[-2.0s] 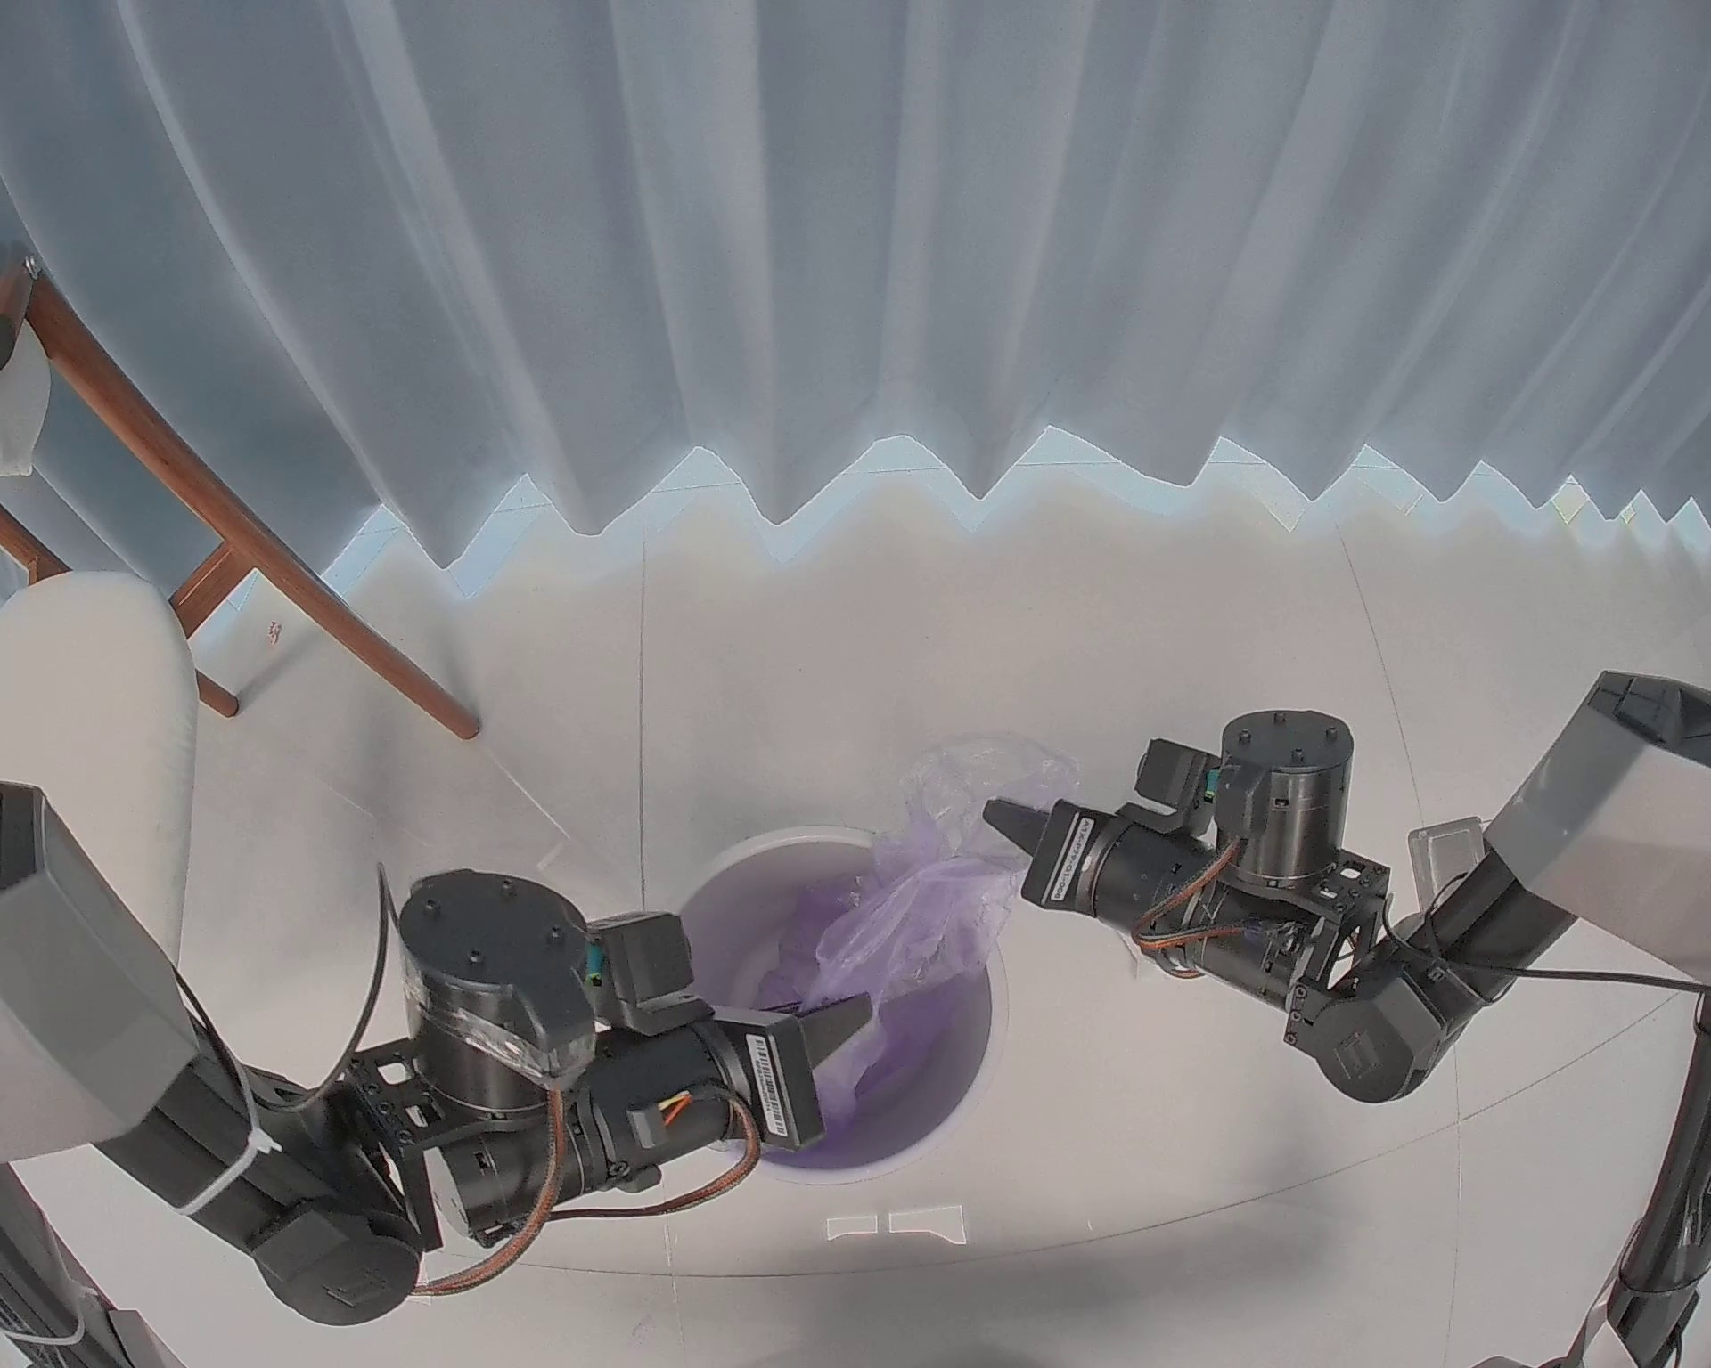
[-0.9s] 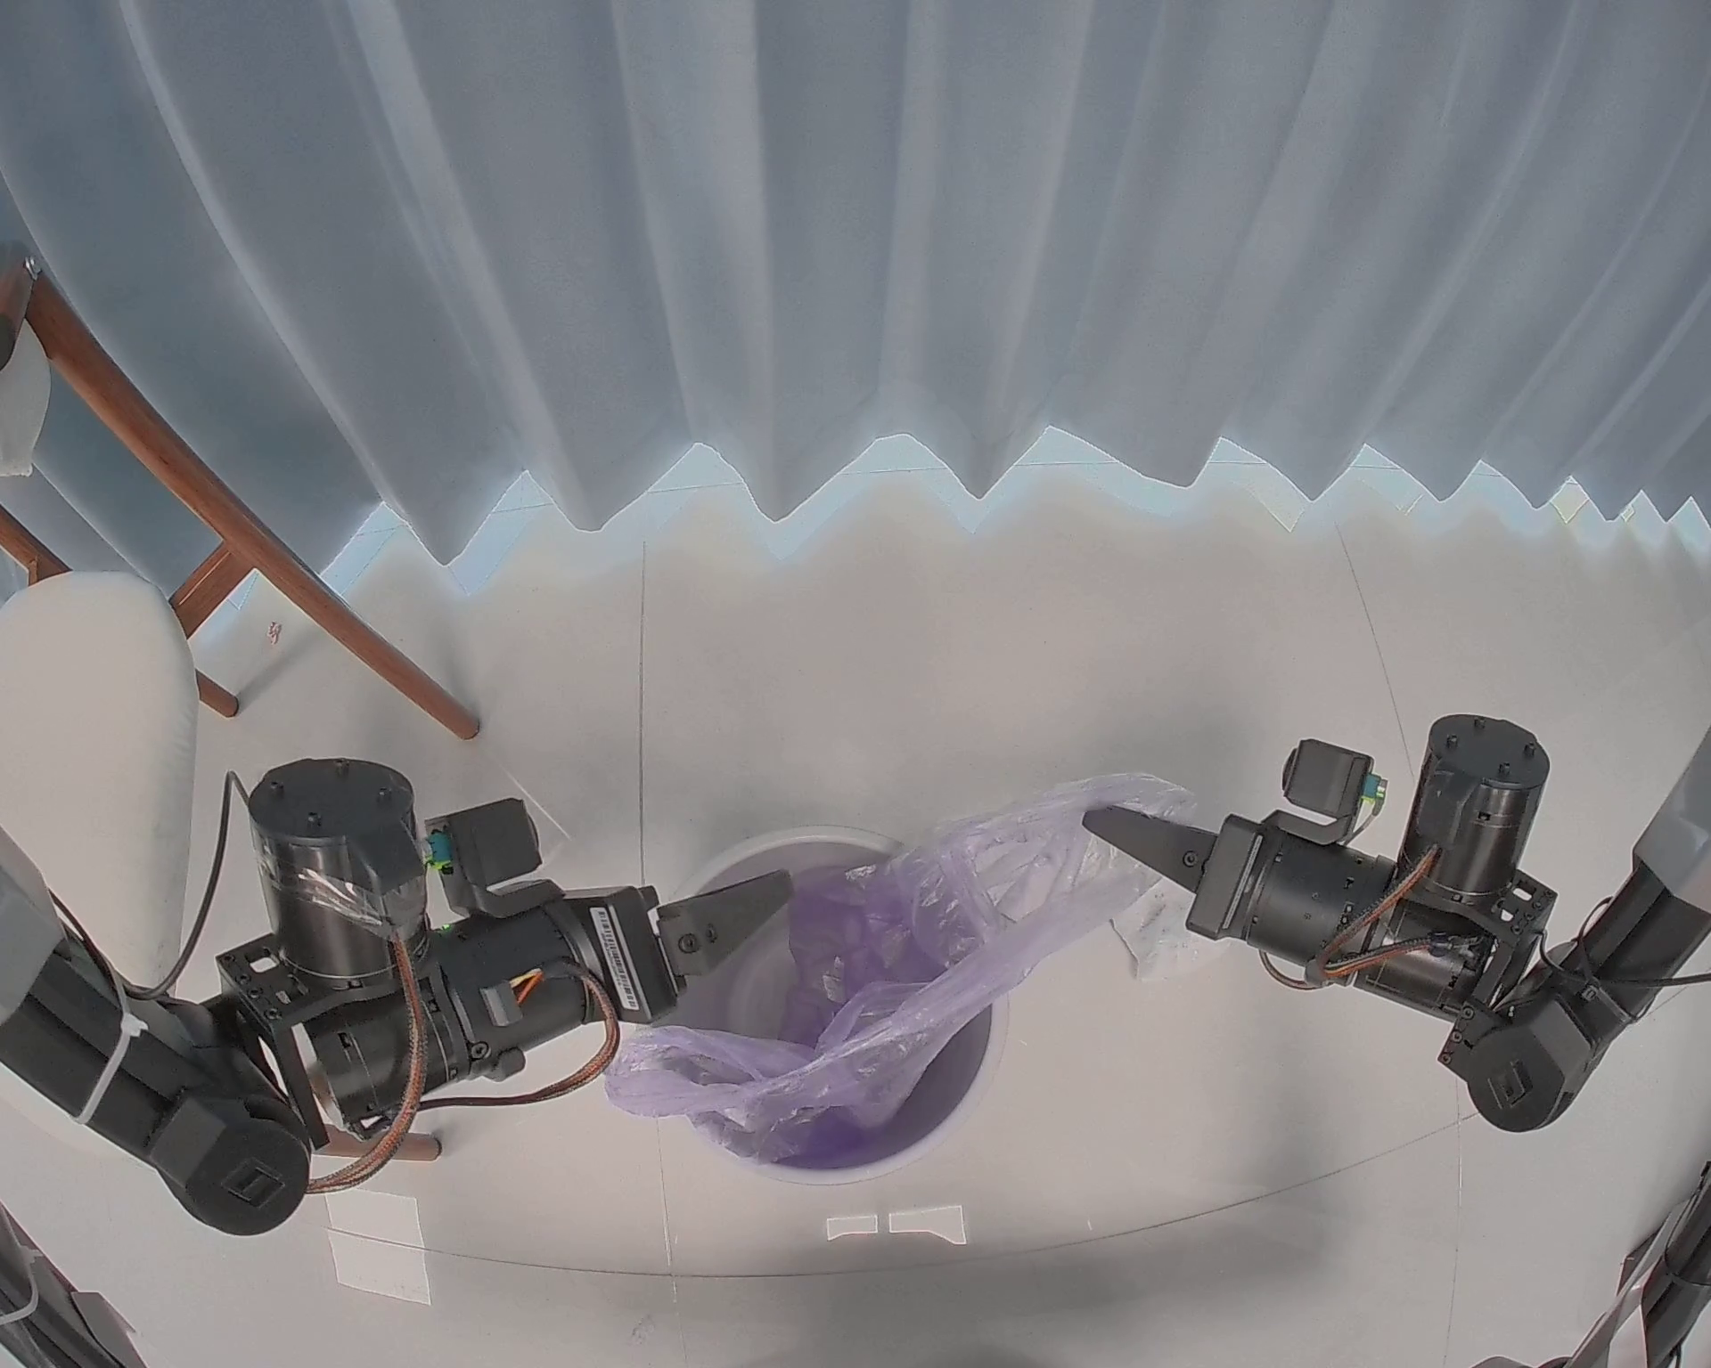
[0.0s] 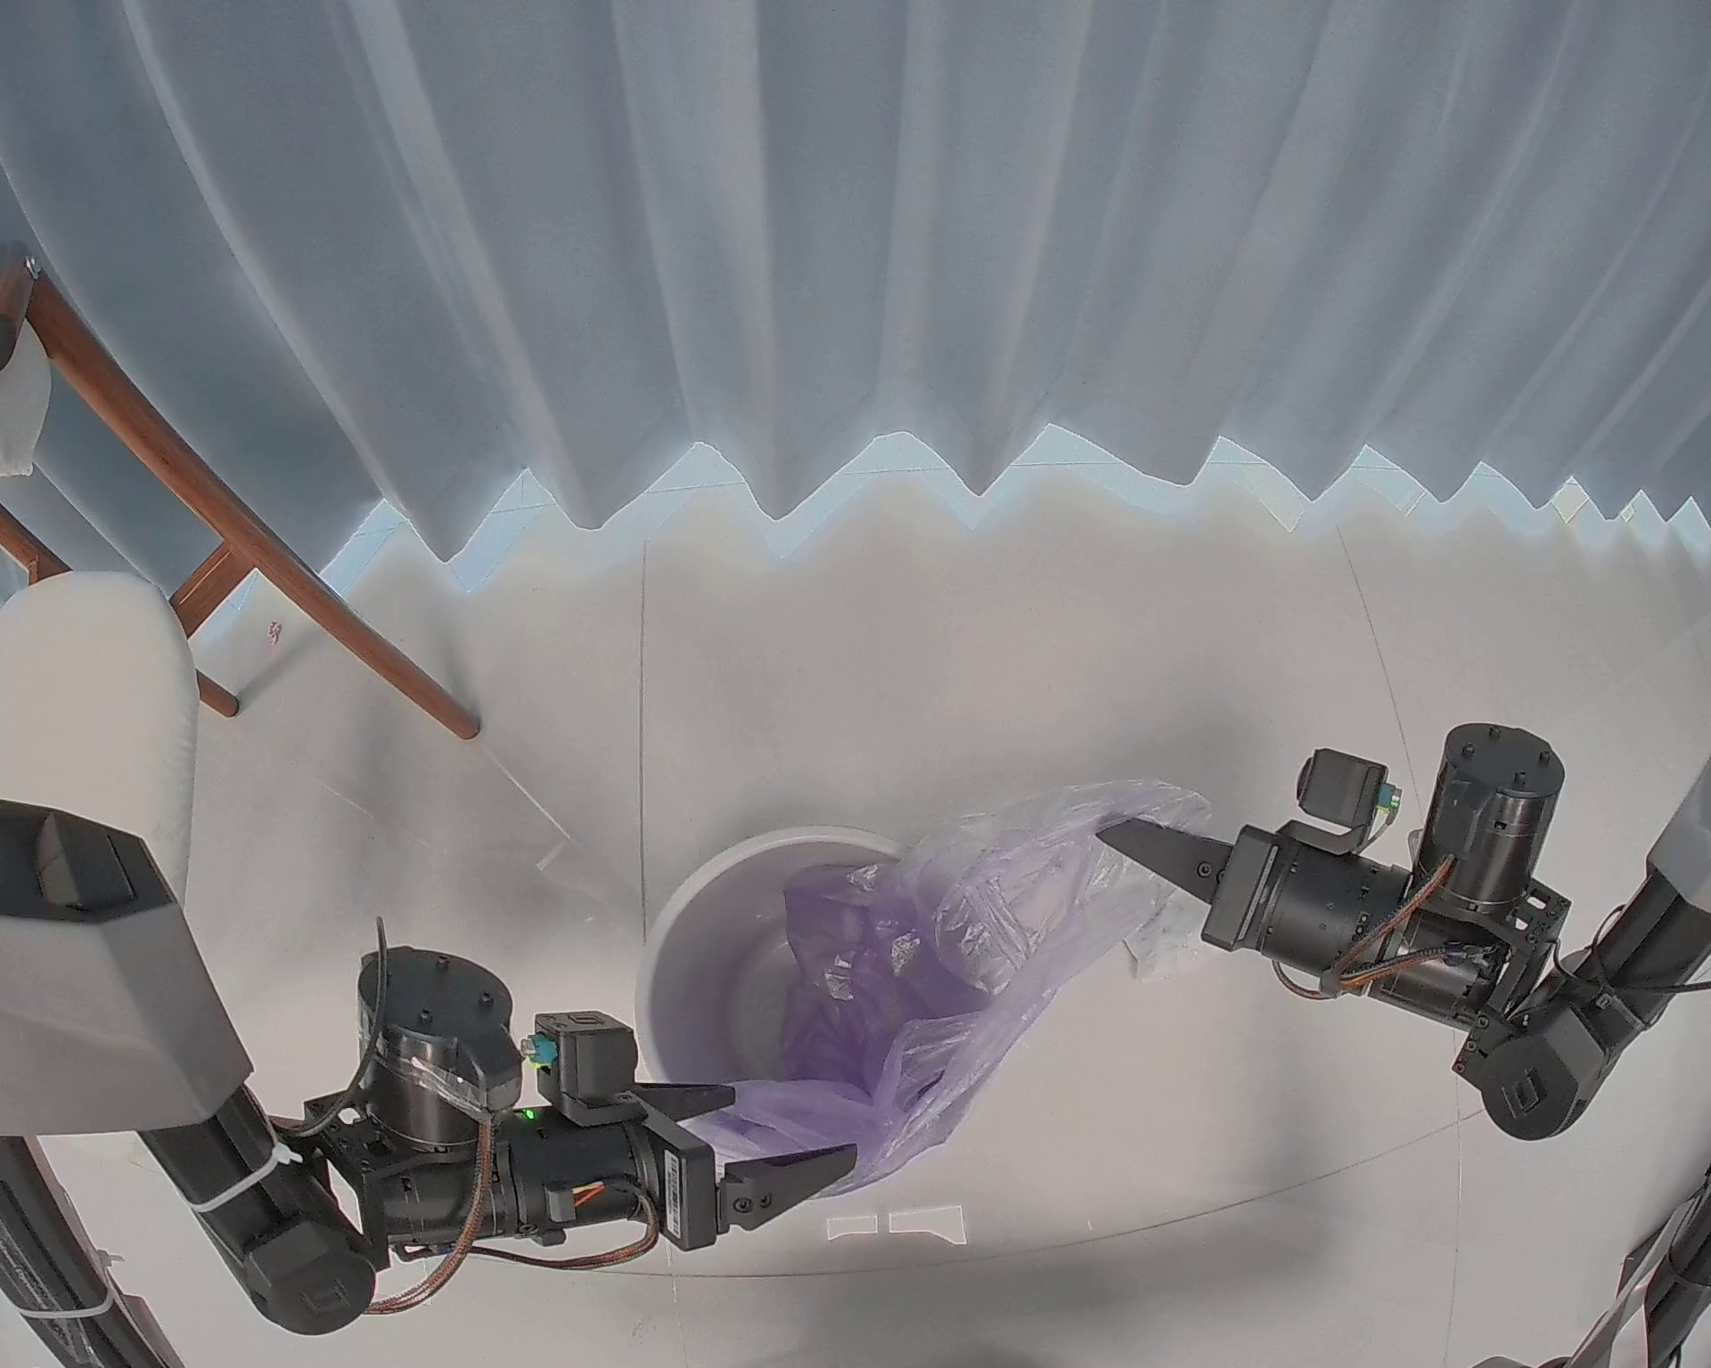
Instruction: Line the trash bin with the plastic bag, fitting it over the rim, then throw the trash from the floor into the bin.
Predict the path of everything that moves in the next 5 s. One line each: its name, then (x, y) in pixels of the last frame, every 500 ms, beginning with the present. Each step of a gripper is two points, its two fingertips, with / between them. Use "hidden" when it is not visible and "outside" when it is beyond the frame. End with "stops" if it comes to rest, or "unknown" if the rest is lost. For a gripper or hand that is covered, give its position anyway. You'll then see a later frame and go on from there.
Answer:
purple plastic bag: (941, 981) (941, 994) (943, 987) (946, 979) (944, 973) (930, 973) (872, 969) (833, 977) (822, 979) (826, 973) (834, 962)
robot's left gripper: (734, 1094)/(849, 1153) (787, 1136)/(906, 1206) (787, 1108)/(911, 1164) (842, 1117)/(848, 1120) (752, 1115)/(758, 1117) (705, 1172)/(710, 1174) (668, 1092)/(672, 1091) (671, 1094)/(677, 1095) (651, 1100)/(752, 1128) (667, 1022)/(785, 1074) (595, 1013)/(688, 1098)
robot's right gripper: (1109, 836)/(1113, 836) (1109, 827)/(1113, 828) (1110, 816)/(1113, 816) (1113, 808)/(1117, 808) (1125, 797)/(1128, 797) (1124, 801)/(1128, 802) (926, 788)/(930, 787) (836, 793)/(839, 793) (846, 808)/(849, 808) (857, 803)/(860, 803) (882, 786)/(885, 786)

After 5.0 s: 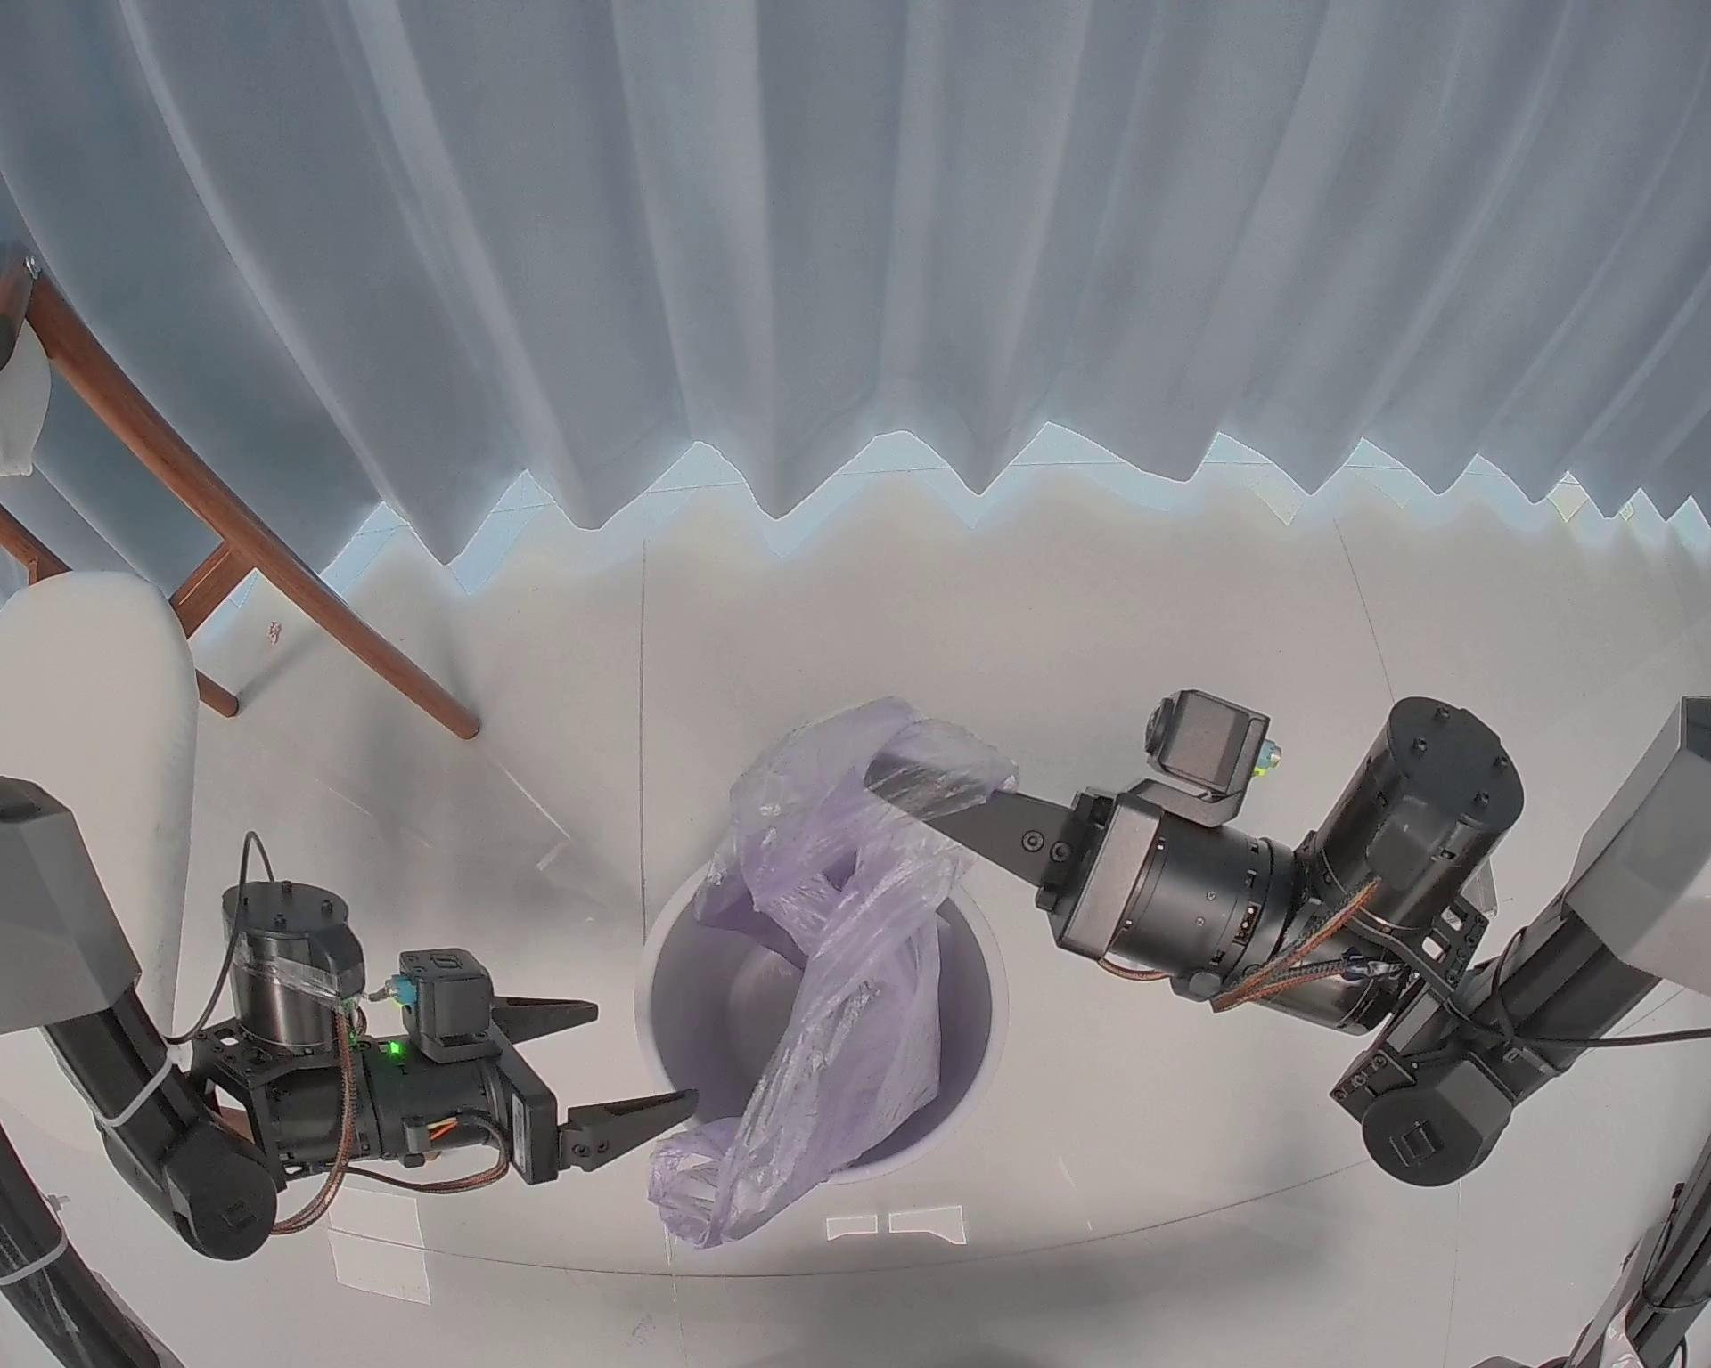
purple plastic bag: (834, 962) (834, 959) (836, 961) (838, 960) (845, 949) (855, 932) (843, 898) (819, 890) (837, 942) (872, 972) (907, 1001)
robot's left gripper: (595, 1013)/(688, 1098) (577, 1019)/(637, 1137) (648, 1048)/(701, 1172) (743, 1038)/(788, 1135) (744, 1081)/(748, 1086) (648, 1011)/(653, 1011) (539, 949)/(545, 947) (534, 890)/(540, 888) (578, 962)/(584, 960) (583, 979)/(589, 977) (586, 993)/(592, 991)
robot's right gripper: (882, 786)/(885, 786) (885, 783)/(887, 783) (883, 786)/(886, 786) (886, 787)/(888, 787) (913, 763)/(915, 763) (1061, 654)/(1061, 657) (1106, 604)/(1106, 608) (1050, 639)/(1051, 641) (1055, 708)/(1077, 786) (1130, 804)/(1202, 894) (1244, 799)/(1344, 818)

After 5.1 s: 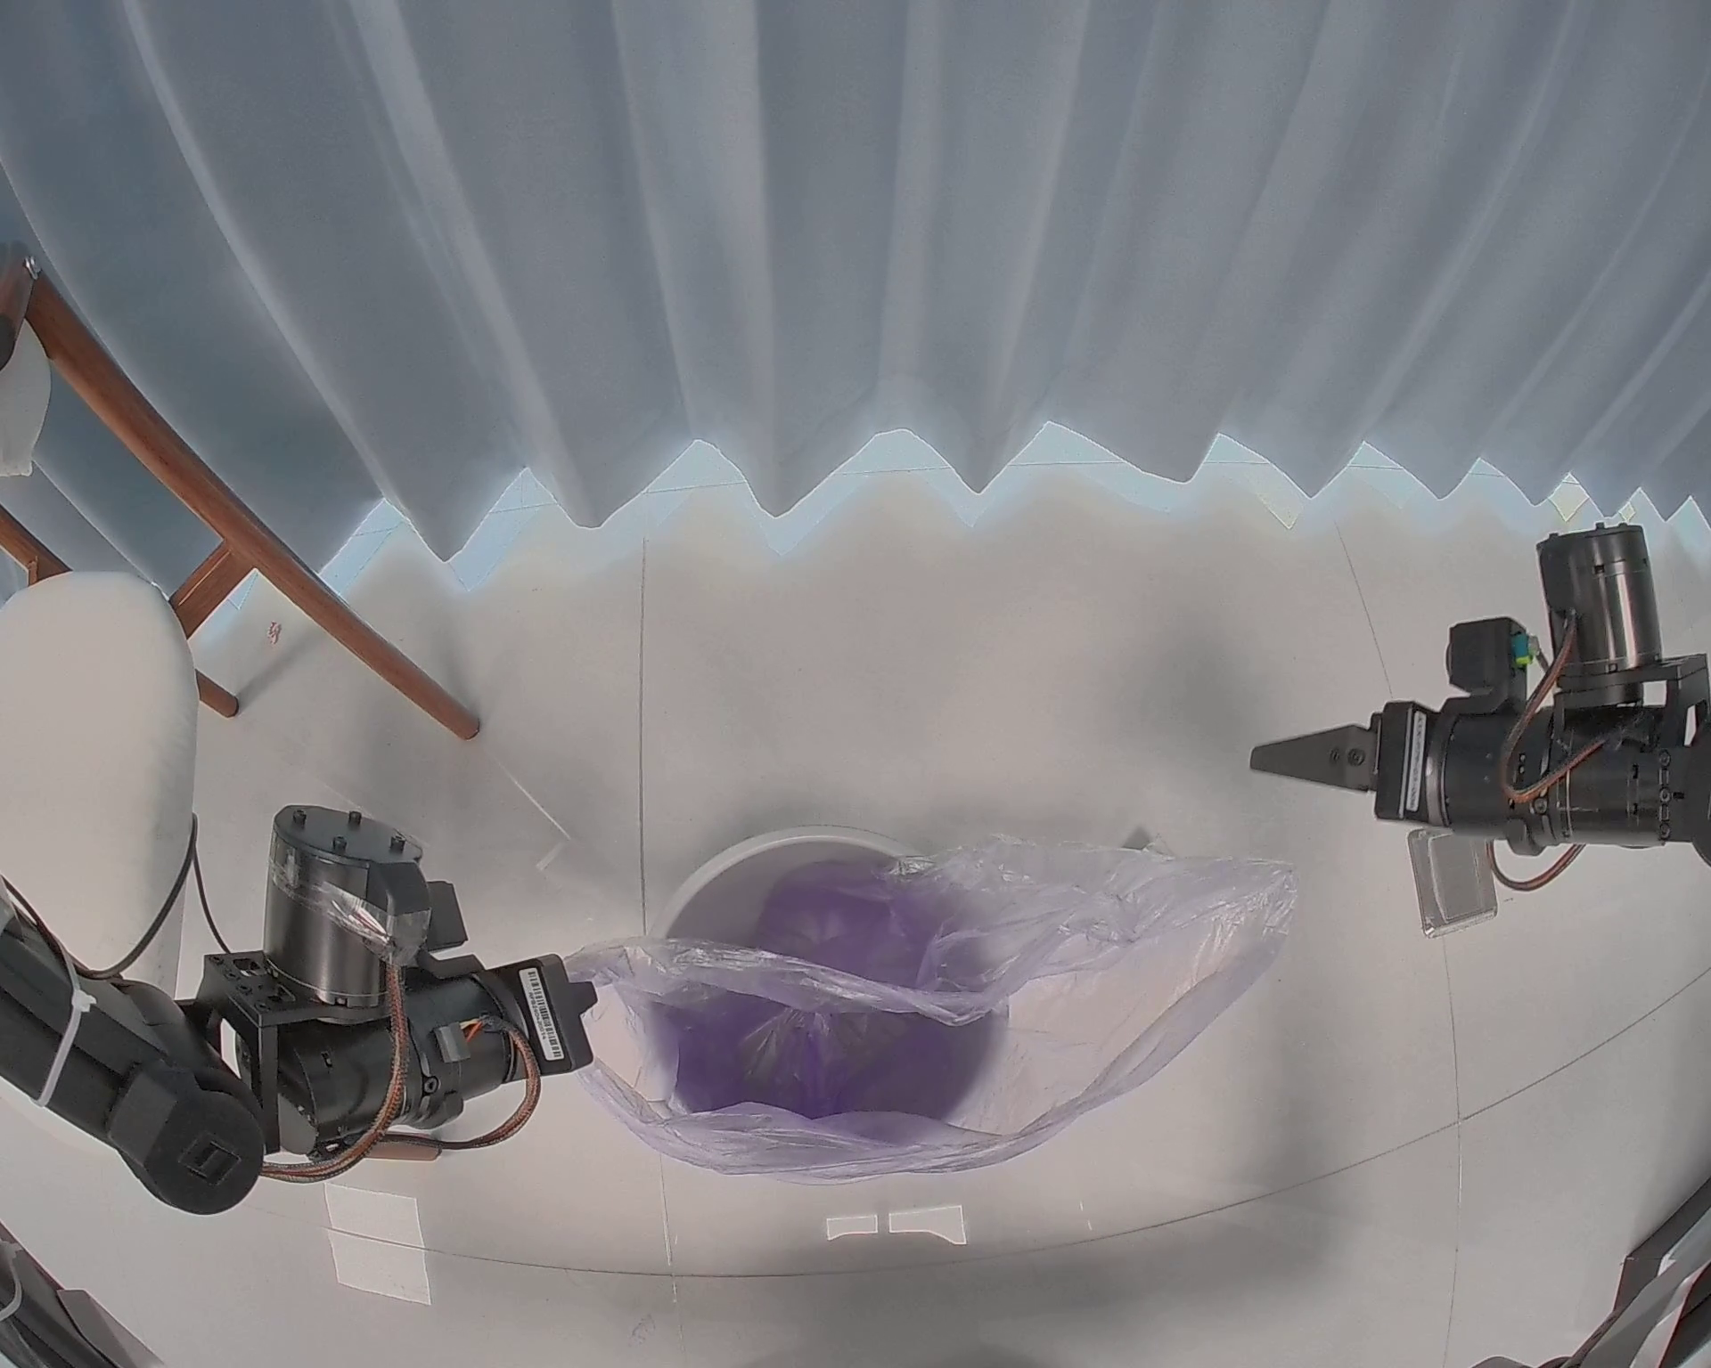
purple plastic bag: (914, 1007) (914, 1007) (899, 1003) (884, 998) (869, 994) (851, 942) (847, 949) (856, 949) (860, 954) stops
robot's left gripper: (587, 995)/(593, 993) (588, 988)/(594, 986) (584, 985)/(591, 984) (581, 987)/(588, 985) (570, 1008)/(576, 1007) (576, 1117)/(583, 1117) (585, 1107)/(593, 1107) (492, 1068)/(622, 1076) (501, 1020)/(620, 1155) (648, 959)/(736, 1093) (757, 974)/(839, 1100)
robot's right gripper: (1264, 758)/(1362, 780) (1195, 874)/(1289, 964) (1097, 1100)/(1212, 1165) (1081, 1077)/(1151, 1124) (1082, 975)/(1088, 977) (932, 768)/(937, 769) (915, 887)/(919, 886) (930, 941)/(934, 940) (921, 956)/(925, 955) (907, 976)/(911, 975) (911, 1003)/(915, 1002)

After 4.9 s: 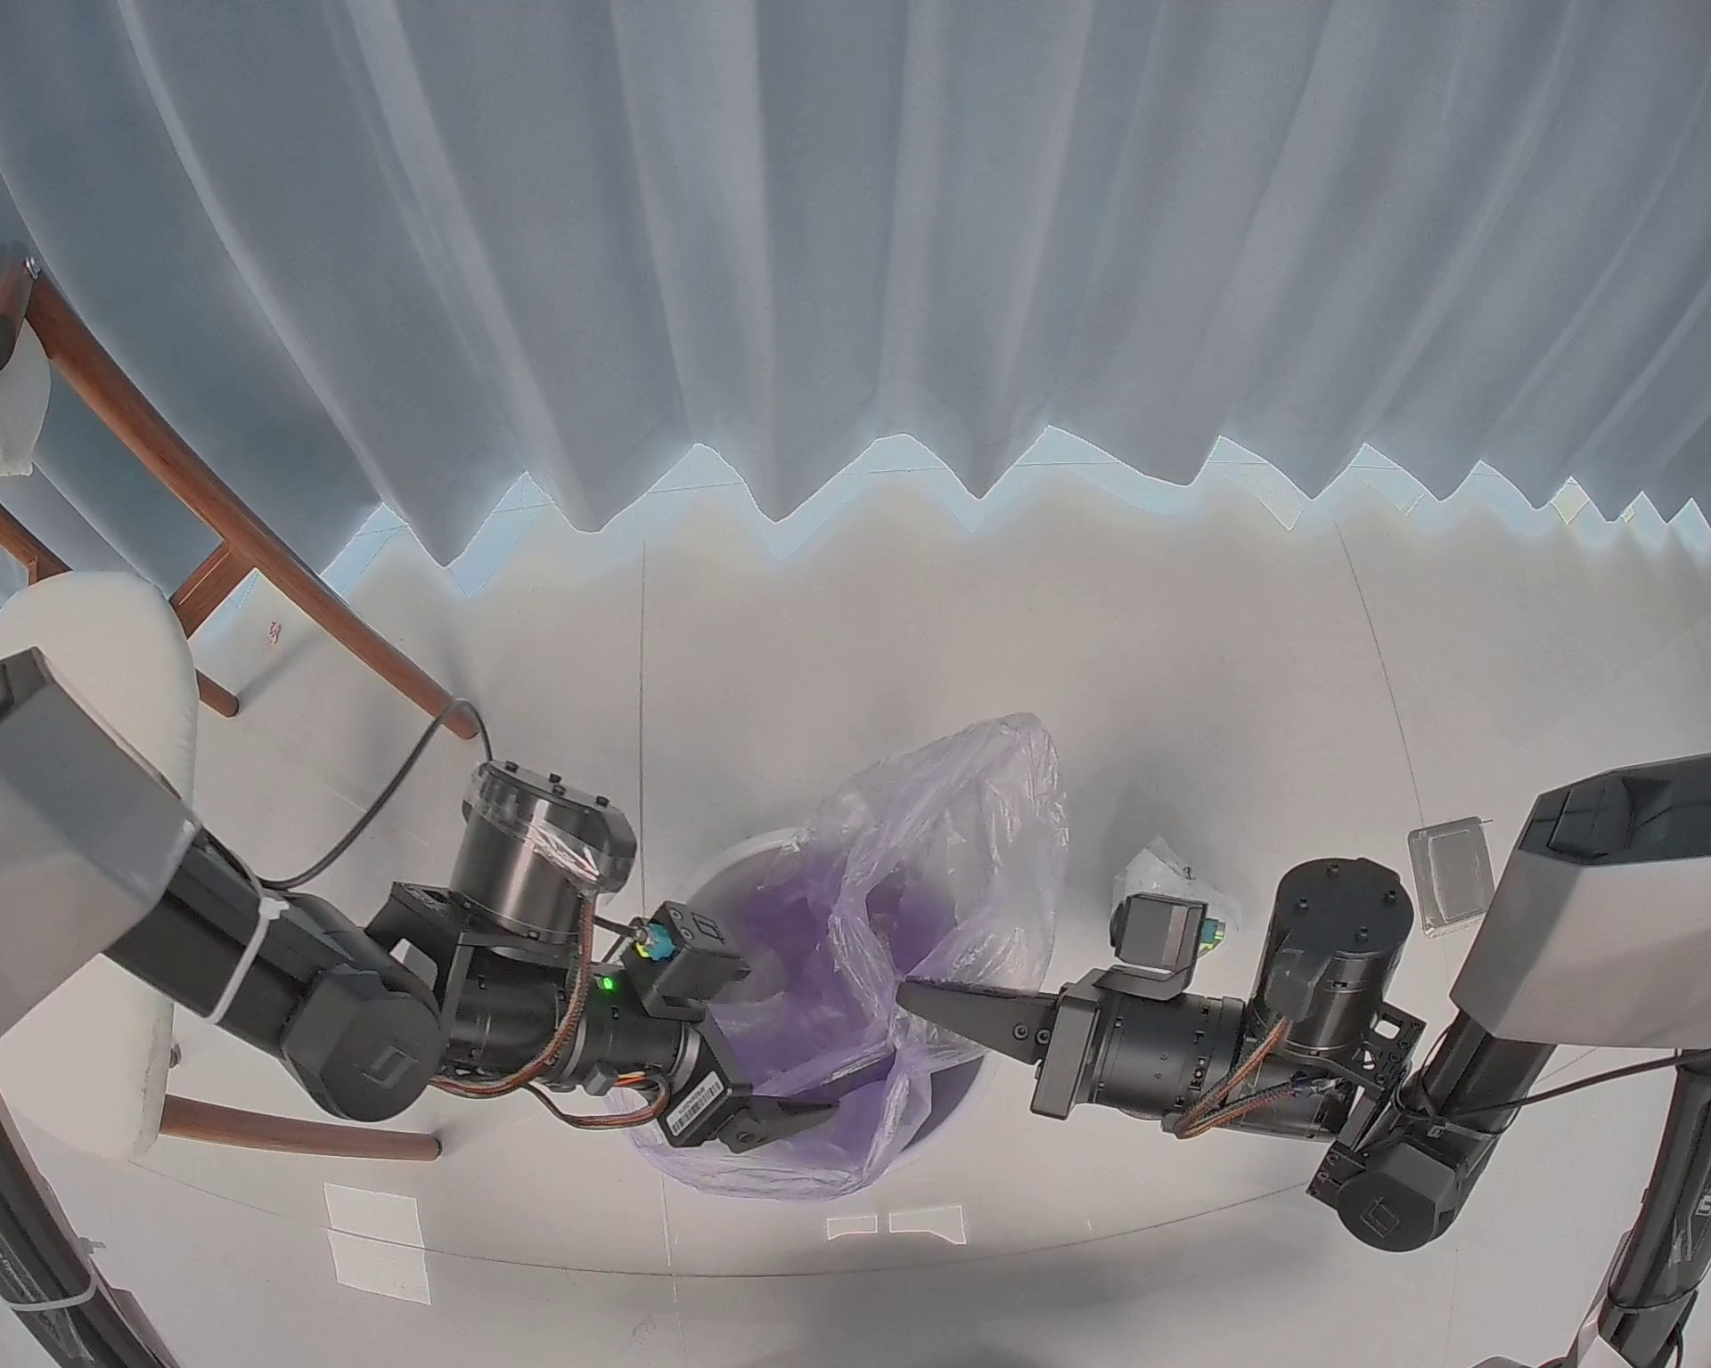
purple plastic bag: (866, 962) (864, 962) (856, 954) (837, 936) (817, 922) (822, 893) (828, 907) (834, 921) (841, 939) (810, 954) (815, 957)
robot's left gripper: (750, 974)/(831, 1103) (797, 988)/(838, 1045) (738, 975)/(744, 977) (600, 940)/(605, 936) (584, 877)/(587, 872) (593, 827)/(596, 822) (574, 874)/(577, 869) (568, 912)/(580, 894) (551, 963)/(614, 869) (548, 967)/(613, 879) (546, 977)/(614, 893)
robot's right gripper: (911, 1001)/(914, 999) (919, 1012)/(923, 1010) (952, 999)/(955, 998) (1028, 825)/(1029, 828) (1033, 720)/(1034, 724) (1029, 745)/(1031, 749) (1043, 822)/(1044, 825) (1089, 889)/(1100, 909) (1100, 825)/(1128, 927) (898, 803)/(979, 947) (996, 855)/(1081, 966)

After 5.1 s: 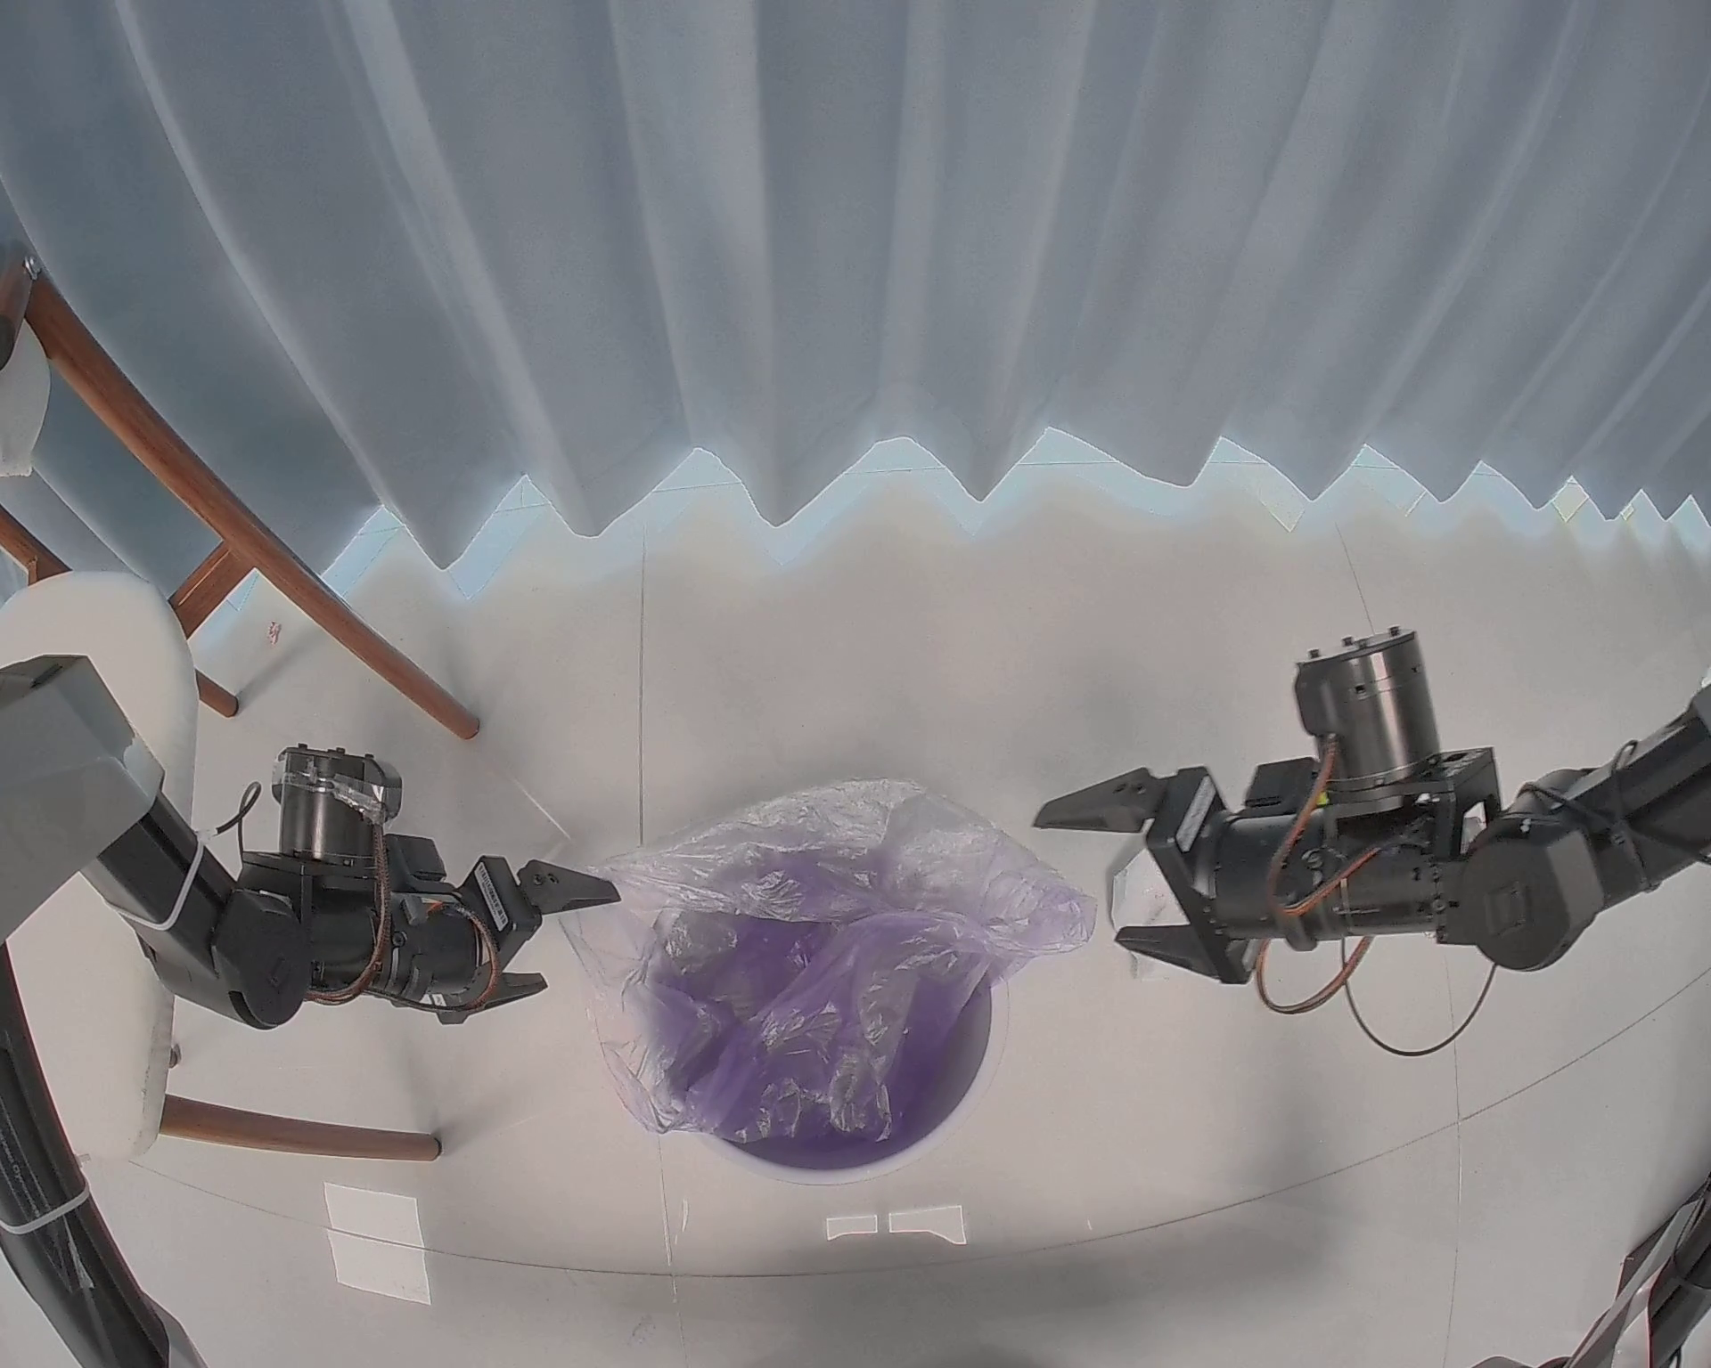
purple plastic bag: (818, 957) (818, 957) (818, 957) (815, 959) (813, 965) (815, 980) (812, 999) (811, 1029) (814, 1050) stops
robot's left gripper: (545, 978)/(614, 895) (543, 980)/(612, 898) (545, 984)/(614, 903) (547, 995)/(620, 919) (551, 1001)/(624, 926) (539, 1003)/(614, 932) (504, 994)/(576, 921) (498, 1017)/(575, 952) (498, 1036)/(578, 979) (493, 1045)/(577, 994) (491, 1028)/(576, 977)
robot's right gripper: (1053, 828)/(1130, 944) (1131, 877)/(1199, 997) (802, 917)/(909, 1035) (808, 901)/(918, 1020) (882, 870)/(948, 953) (948, 1045)/(954, 1050) (964, 1183)/(971, 1188) (975, 1240)/(982, 1243) (992, 1271)/(999, 1272) (1005, 1269)/(1047, 1270) outside/(1109, 1341)

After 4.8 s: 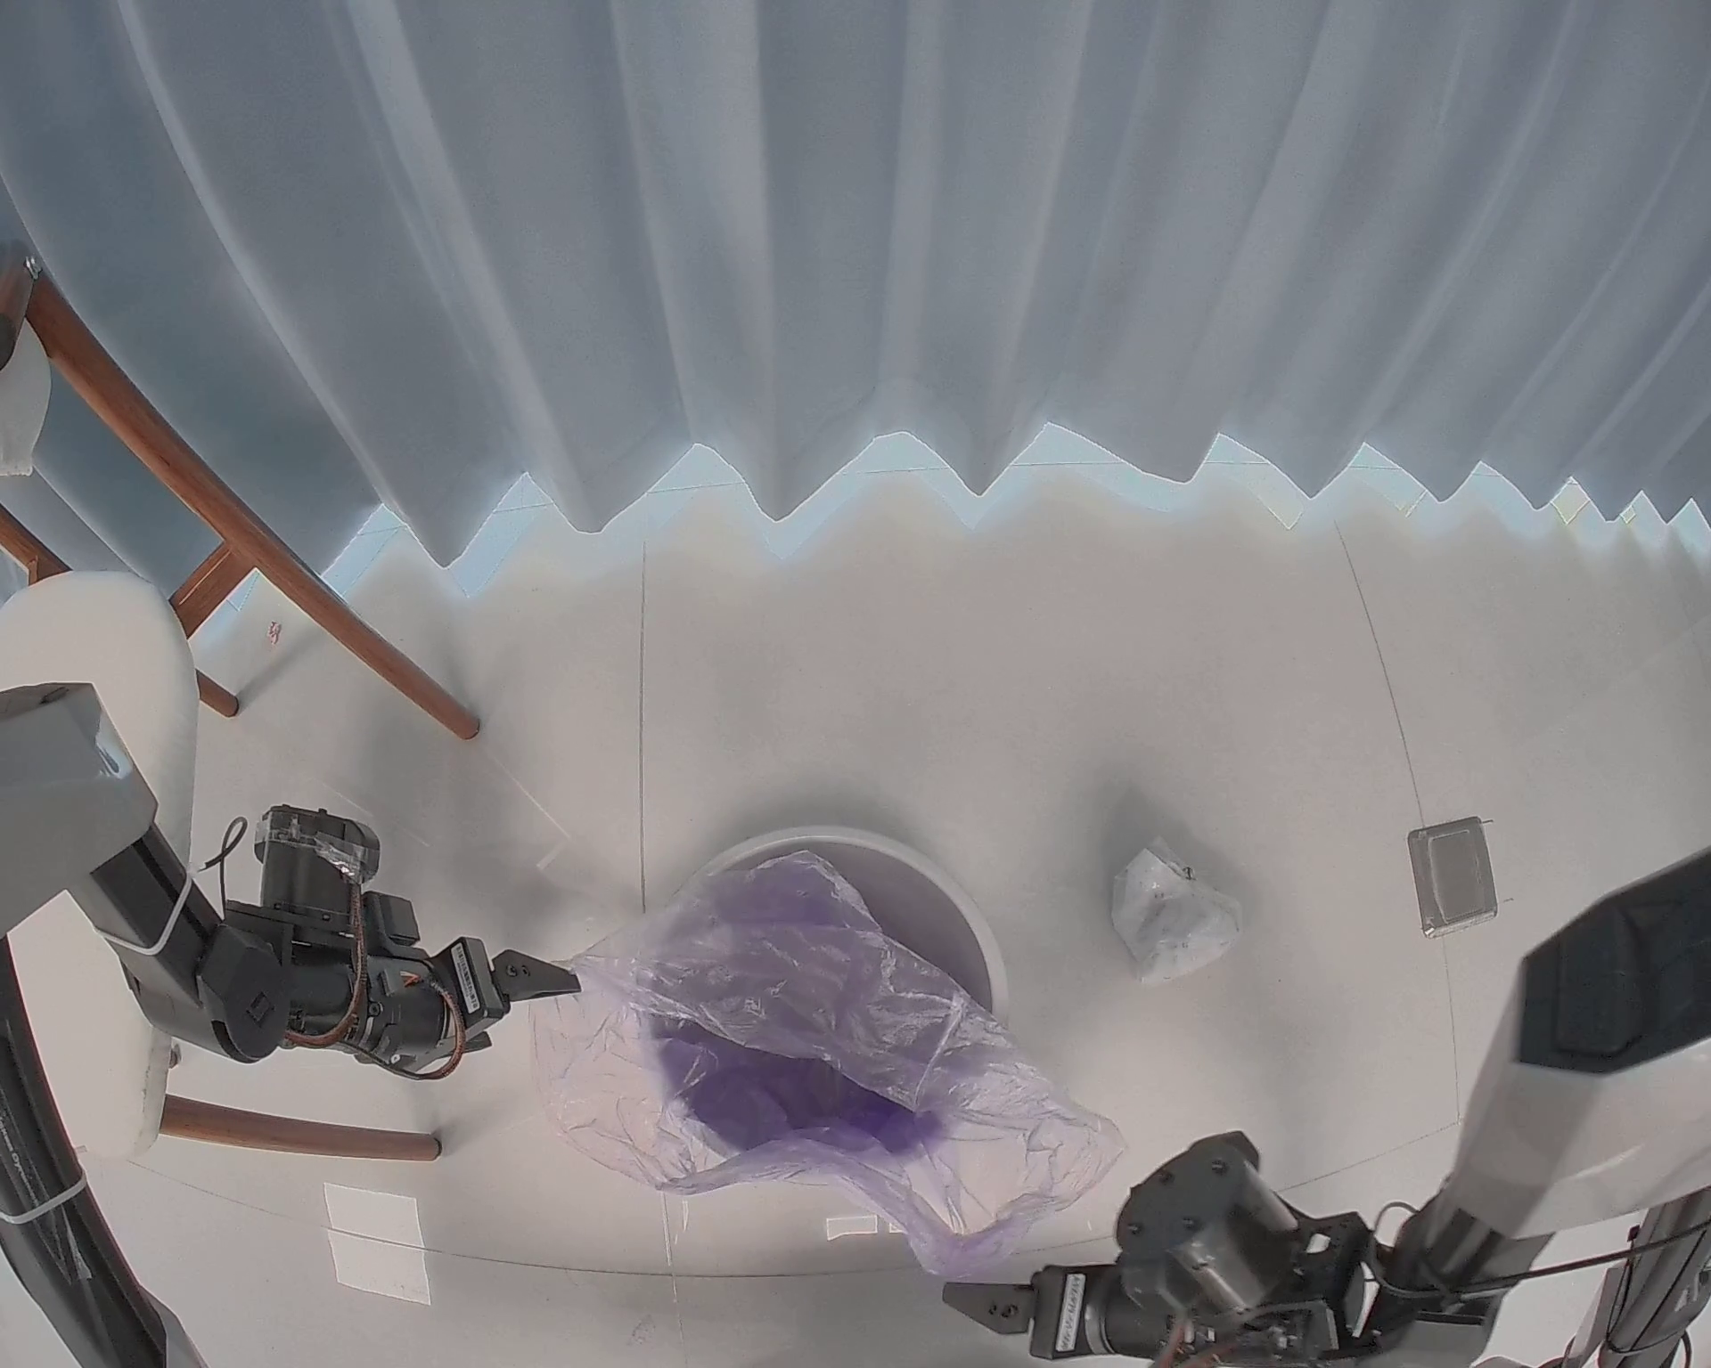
robot's left gripper: (492, 1036)/(576, 984) (490, 1021)/(576, 970) (488, 998)/(574, 948) (497, 960)/(585, 918) (588, 1012)/(677, 967) (649, 1009)/(725, 928) (572, 1049)/(659, 984) (579, 1090)/(675, 1038) (588, 1082)/(689, 1030) (637, 1044)/(643, 1042) (626, 1071)/(632, 1069)
robot's right gripper: (958, 1297)/(1086, 1290) outside/(1105, 1314) (947, 910)/(1024, 940) (783, 973)/(894, 991) (761, 1120)/(874, 1115) (771, 1173)/(880, 1159) (840, 983)/(947, 982) (850, 945)/(957, 946) (814, 1061)/(924, 1053) (813, 1074)/(924, 1065) (828, 934)/(938, 944)

